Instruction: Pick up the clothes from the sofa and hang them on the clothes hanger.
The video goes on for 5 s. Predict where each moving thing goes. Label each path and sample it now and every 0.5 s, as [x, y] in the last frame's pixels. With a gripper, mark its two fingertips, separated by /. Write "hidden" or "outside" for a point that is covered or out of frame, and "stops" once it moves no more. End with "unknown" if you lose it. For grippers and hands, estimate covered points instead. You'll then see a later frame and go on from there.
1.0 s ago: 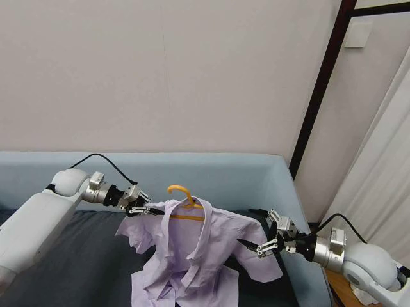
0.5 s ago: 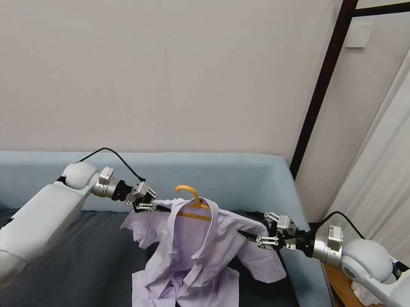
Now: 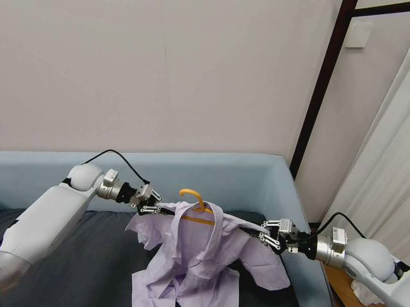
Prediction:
lavender shirt: [202, 259] [202, 254] [205, 245] [218, 222] [233, 194] [249, 165] [272, 162] [321, 147] [347, 142] [347, 135] [339, 122]
orange clothes hanger: [201, 212] [204, 204] [209, 191] [215, 155] [228, 115] [241, 91] [297, 69] [357, 55] [385, 52] [382, 48] [372, 37]
robot's left gripper: [176, 212]/[176, 212] [173, 208]/[173, 211] [166, 180]/[162, 198] [144, 193]/[144, 223] [157, 233]/[158, 265] [158, 239]/[159, 273] [157, 243]/[159, 277] [158, 243]/[160, 278] [162, 238]/[163, 271] [159, 241]/[160, 274] [155, 240]/[157, 273]
robot's right gripper: [244, 223]/[243, 228] [243, 227]/[243, 228] [246, 220]/[246, 221] [252, 188]/[251, 188] [270, 145]/[269, 145] [279, 125]/[279, 125] [325, 107]/[325, 107] [372, 93]/[371, 93] outside/[409, 95] [371, 83]/[371, 83] [374, 66]/[374, 66]

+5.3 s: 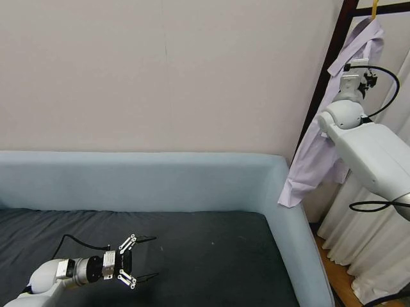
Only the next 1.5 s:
lavender shirt: [334, 114] [331, 118] [327, 119] [320, 118]
orange clothes hanger: [366, 31] [362, 38] [357, 40] [348, 40]
robot's left gripper: [155, 240]/[156, 273] [152, 237]/[154, 269] [148, 229]/[152, 260] [130, 205]/[151, 211]
robot's right gripper: [368, 63]/[367, 63] [365, 69]/[365, 69] [356, 76]/[343, 77] [304, 147]/[282, 152]

